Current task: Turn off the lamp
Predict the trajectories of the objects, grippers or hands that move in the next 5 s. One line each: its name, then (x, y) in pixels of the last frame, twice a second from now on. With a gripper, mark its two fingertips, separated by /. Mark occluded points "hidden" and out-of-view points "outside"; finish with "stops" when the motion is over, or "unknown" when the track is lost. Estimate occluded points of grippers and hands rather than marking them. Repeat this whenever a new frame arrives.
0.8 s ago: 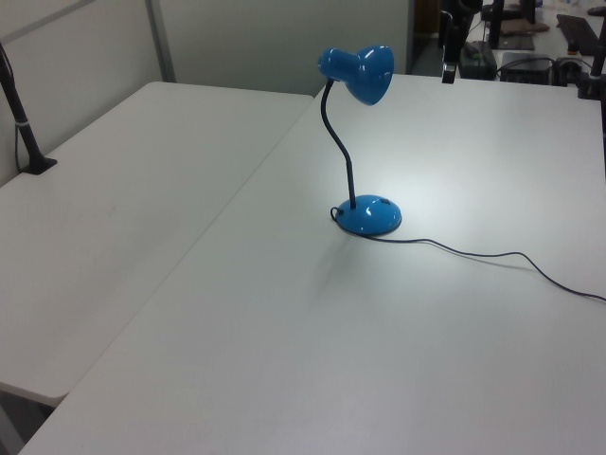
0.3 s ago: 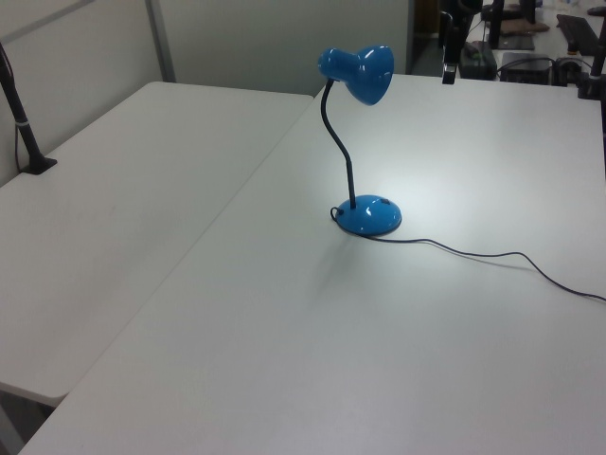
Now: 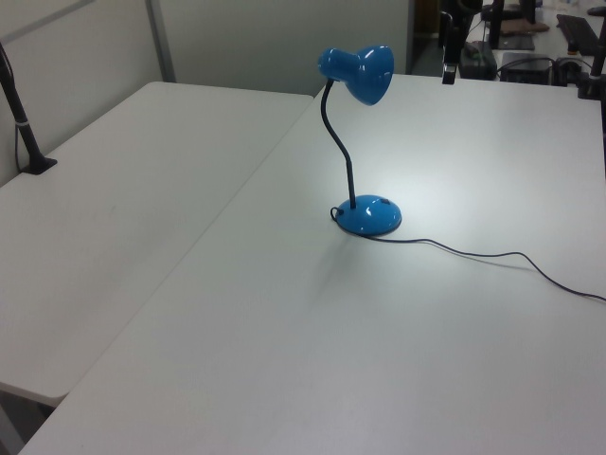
gripper: (450, 67)/(447, 84) (451, 67)/(456, 85) (453, 93)/(469, 108) (439, 137)/(441, 140) (407, 166)/(407, 166) (393, 183)/(393, 183) (387, 195)/(387, 195) (390, 201)/(390, 201) (388, 201)/(388, 202) (400, 208)/(400, 208) (432, 204)/(431, 204)

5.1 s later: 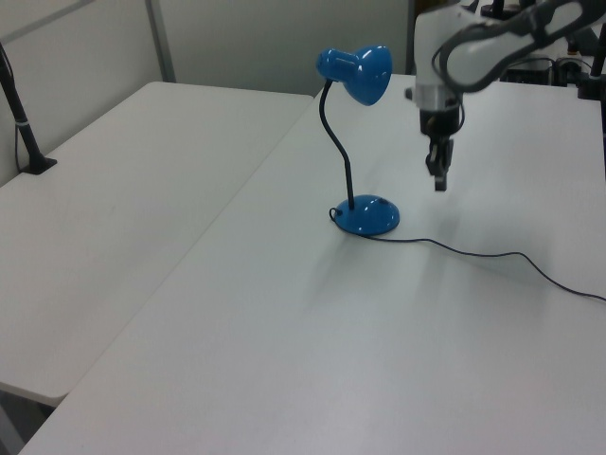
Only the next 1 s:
gripper: (440, 193)/(440, 193) (476, 127)/(473, 134) (472, 75)/(465, 89)

